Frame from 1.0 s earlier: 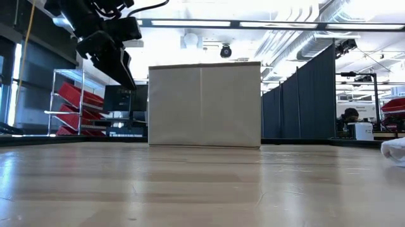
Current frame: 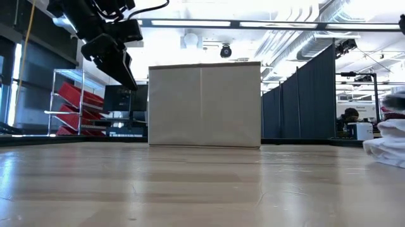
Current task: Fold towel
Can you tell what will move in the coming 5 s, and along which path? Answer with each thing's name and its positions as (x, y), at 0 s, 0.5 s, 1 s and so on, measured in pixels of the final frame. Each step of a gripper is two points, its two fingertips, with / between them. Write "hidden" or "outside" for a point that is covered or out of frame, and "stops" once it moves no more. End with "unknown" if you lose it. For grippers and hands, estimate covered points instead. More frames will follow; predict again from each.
left gripper: (135, 90)/(137, 89) (141, 78)/(137, 77) (164, 24)/(135, 23) (154, 5)/(127, 13) (125, 28)/(94, 48) (118, 42)/(84, 64) (119, 41)/(90, 59) (115, 39)/(90, 64) (100, 46)/(83, 76) (90, 37)/(77, 76) (90, 44)/(76, 81)
right gripper: outside outside (307, 1)/(349, 3) outside (302, 13)/(331, 42) (330, 22)/(359, 59) (334, 33)/(360, 66) (319, 28)/(336, 69) (325, 37)/(338, 73) (332, 37)/(342, 73) (334, 46)/(345, 79)

